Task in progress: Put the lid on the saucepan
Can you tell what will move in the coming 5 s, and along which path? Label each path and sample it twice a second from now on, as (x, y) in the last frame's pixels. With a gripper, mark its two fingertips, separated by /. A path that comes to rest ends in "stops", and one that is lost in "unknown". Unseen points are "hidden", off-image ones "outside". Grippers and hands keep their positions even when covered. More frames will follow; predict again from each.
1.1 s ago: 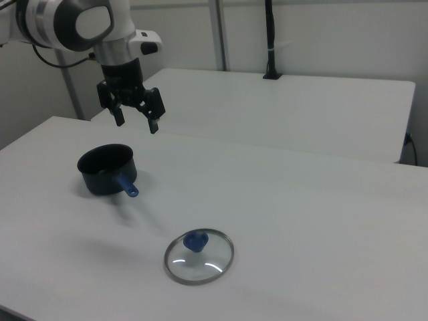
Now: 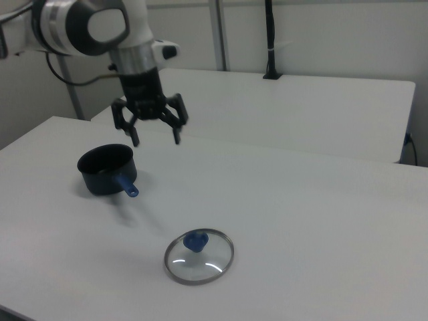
glass lid with blue knob: (199, 256) (199, 256) (199, 256) (197, 255) (196, 208) (156, 163) (114, 140) (110, 148) (105, 156) stops
gripper: (175, 141)/(137, 143) (209, 206)/(172, 207) (215, 238)/(183, 235) (210, 249)/(187, 245) (213, 221)/(195, 217) (158, 139)/(148, 135) (114, 144)/(106, 140) (109, 158)/(101, 153) (112, 150)/(96, 140) (131, 121)/(113, 113) (153, 128)/(128, 119)

